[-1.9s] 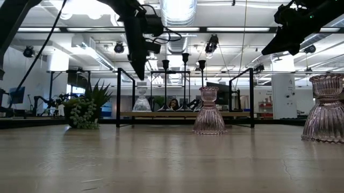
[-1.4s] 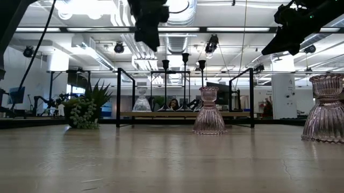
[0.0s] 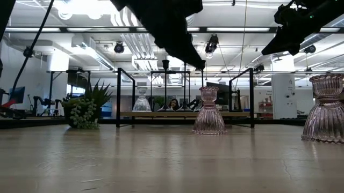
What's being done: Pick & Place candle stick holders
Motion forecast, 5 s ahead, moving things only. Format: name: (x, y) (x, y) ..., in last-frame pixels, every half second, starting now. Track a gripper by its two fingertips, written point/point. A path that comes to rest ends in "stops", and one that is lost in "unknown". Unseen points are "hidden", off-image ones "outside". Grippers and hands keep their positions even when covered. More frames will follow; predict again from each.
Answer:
pink ribbed glass candlestick holder: (209, 110) (209, 110) (208, 111) (207, 110) (200, 104) (185, 92) (171, 92) (165, 96) (162, 97) (160, 99) (160, 99)
robot's left gripper: (205, 63)/(203, 60) (209, 69)/(207, 70) (214, 97)/(213, 100) (211, 104)/(211, 104) (205, 80)/(205, 80) (189, 74)/(190, 74) (174, 78)/(174, 78) (169, 85)/(170, 86) (166, 88)/(166, 88) stops

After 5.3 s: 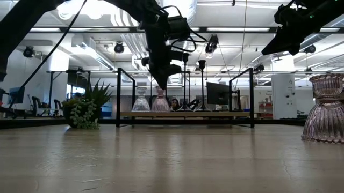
robot's left gripper: (165, 89)/(166, 90) (166, 89)/(167, 90) (167, 83)/(172, 87) (168, 68)/(172, 72) (140, 36)/(144, 32) (125, 32)/(120, 28) (72, 43)/(78, 35) outside outside outside outside

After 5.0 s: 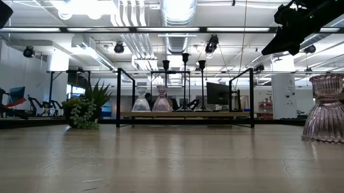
pink ribbed glass candlestick holder: hidden hidden (142, 80) (157, 84) (177, 89) (182, 95) (183, 97) stops
robot's left gripper: outside (4, 96)/(5, 95) (122, 83)/(123, 82) (156, 72)/(157, 71) (177, 79)/(178, 78) (181, 88)/(182, 88) (182, 89)/(182, 89) (183, 89)/(184, 89) (183, 89)/(184, 89) (184, 89)/(185, 89) (186, 89)/(187, 88)

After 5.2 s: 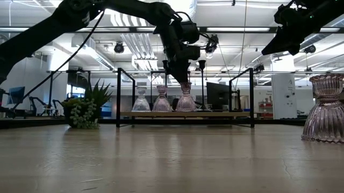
robot's left gripper: (187, 88)/(187, 88) (187, 88)/(188, 87) (185, 73)/(187, 72) (194, 61)/(195, 59) (200, 85)/(202, 85) (195, 88)/(197, 88) (198, 86)/(200, 85) (186, 53)/(187, 52) (132, 50)/(131, 47) (105, 74)/(104, 72) (96, 88)/(95, 86)

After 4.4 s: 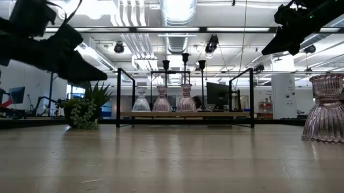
robot's left gripper: (108, 72)/(107, 70) (100, 84)/(99, 82) (93, 70)/(93, 69) (92, 61)/(92, 61) (89, 52)/(89, 52) (91, 56)/(91, 56) stops
robot's right gripper: (262, 53)/(262, 54) (262, 53)/(262, 54) (262, 53)/(262, 54) (262, 53)/(262, 54) (262, 53)/(262, 54) (262, 53)/(262, 54) (262, 53)/(262, 54) (262, 53)/(262, 54) (261, 53)/(262, 53) (258, 26)/(258, 27) outside/(264, 1)

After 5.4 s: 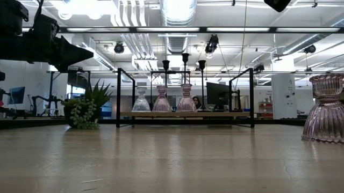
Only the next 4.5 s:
pink ribbed glass candlestick holder: (327, 108) (327, 108) (327, 108) (327, 108) (327, 108) (327, 108) (327, 108) (327, 108) (322, 108) (298, 106)
robot's right gripper: outside (281, 0)/(280, 2) (266, 24)/(266, 25) (249, 13)/(249, 14) (261, 20)/(260, 25) (292, 35)/(285, 44) (312, 60)/(305, 67) (321, 84)/(314, 89) (322, 98)/(320, 100) (283, 86)/(282, 86)

